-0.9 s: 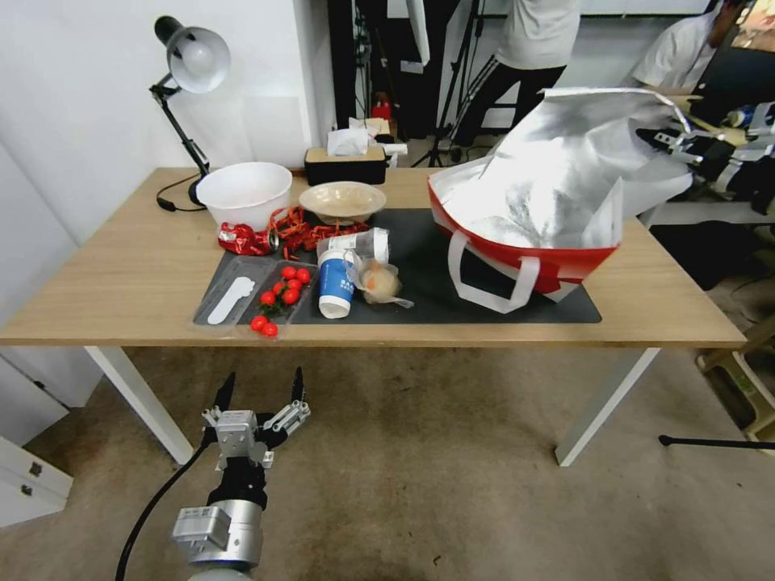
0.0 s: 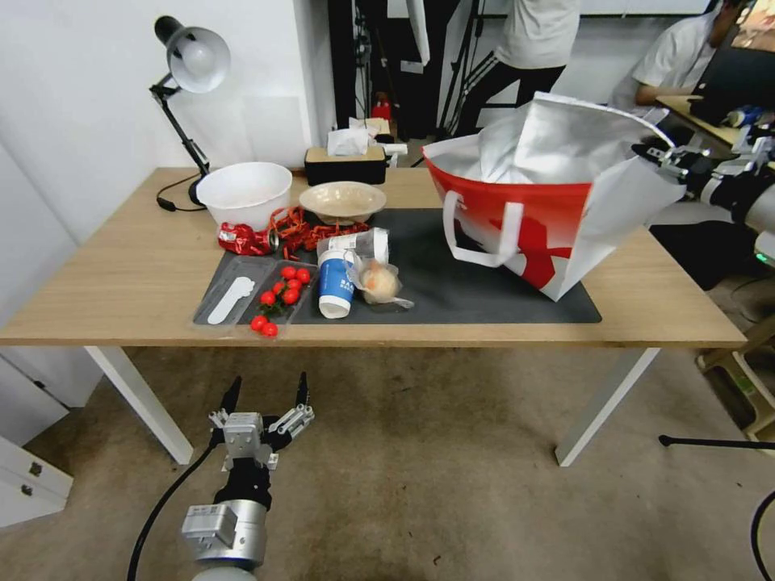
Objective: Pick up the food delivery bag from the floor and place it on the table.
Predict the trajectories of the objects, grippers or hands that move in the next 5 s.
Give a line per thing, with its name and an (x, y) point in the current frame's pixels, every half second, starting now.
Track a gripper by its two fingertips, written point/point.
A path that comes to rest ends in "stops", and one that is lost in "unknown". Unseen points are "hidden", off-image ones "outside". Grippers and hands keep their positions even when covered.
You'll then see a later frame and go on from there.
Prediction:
robot's left gripper: (243, 377)/(305, 373) (242, 377)/(304, 373) (240, 378)/(303, 374) (239, 377)/(302, 372) (239, 373)/(302, 368) (230, 367)/(296, 361) (214, 365)/(284, 355) (229, 365)/(297, 358) (235, 371)/(302, 365) (236, 366)/(301, 360) (235, 362)/(300, 357)
robot's right gripper: (640, 151)/(637, 145) (639, 156)/(621, 138) (652, 154)/(612, 140) (682, 131)/(629, 124) (674, 147)/(616, 147) (656, 169)/(589, 174) (641, 268)/(566, 270) (623, 333)/(547, 330) (571, 372)/(502, 370) (568, 358)/(498, 360) (574, 354)/(503, 356)

